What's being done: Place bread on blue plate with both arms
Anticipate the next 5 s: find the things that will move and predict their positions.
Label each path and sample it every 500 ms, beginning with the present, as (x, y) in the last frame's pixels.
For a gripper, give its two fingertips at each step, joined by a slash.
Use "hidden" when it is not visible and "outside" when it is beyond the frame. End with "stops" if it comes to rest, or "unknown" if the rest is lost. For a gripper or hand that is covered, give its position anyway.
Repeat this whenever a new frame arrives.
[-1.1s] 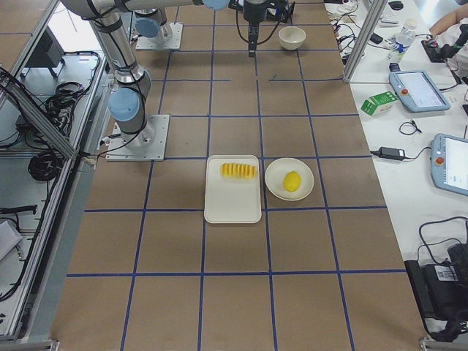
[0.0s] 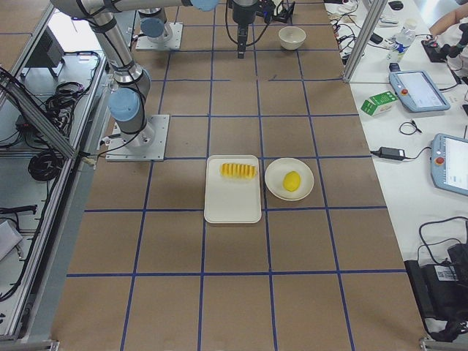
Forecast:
ridged yellow bread: (238, 170) (238, 170) (238, 171) (239, 171) (239, 172) (240, 172) (240, 171) (240, 170) (244, 166) (248, 162) (259, 146)
right gripper: (241, 59)/(241, 55) (235, 74)/(235, 69) (233, 100)/(233, 95) (233, 134)/(234, 128) (234, 167)/(234, 161) (236, 182)/(236, 174) (238, 177)/(238, 171) (238, 175)/(238, 169) (242, 170)/(242, 165) (246, 165)/(246, 160) (258, 148)/(258, 143)

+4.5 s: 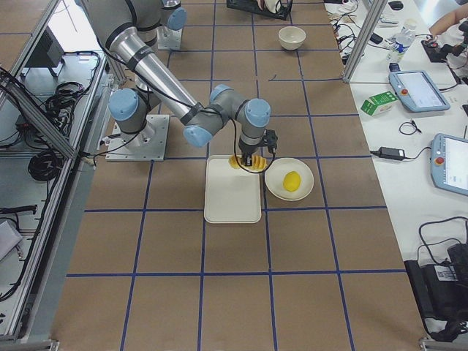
ridged yellow bread: (248, 162) (259, 146) (271, 129) (274, 111) (268, 91) (262, 71) (258, 72) (255, 74) stops
blue plate: hidden hidden hidden (257, 37) (256, 56) (255, 74) stops
right gripper: (246, 165)/(246, 160) (258, 148)/(258, 143) (270, 131)/(270, 127) (273, 113)/(274, 108) (267, 92)/(267, 88) (261, 72)/(261, 69) (256, 73)/(257, 69) (255, 75)/(256, 72) (261, 79)/(262, 75) (258, 71)/(259, 67) (254, 62)/(254, 59)
left gripper: outside outside outside (253, 27)/(253, 24) (253, 45)/(253, 42) (252, 62)/(252, 60) (252, 63)/(252, 61) (252, 63)/(252, 60) outside outside outside

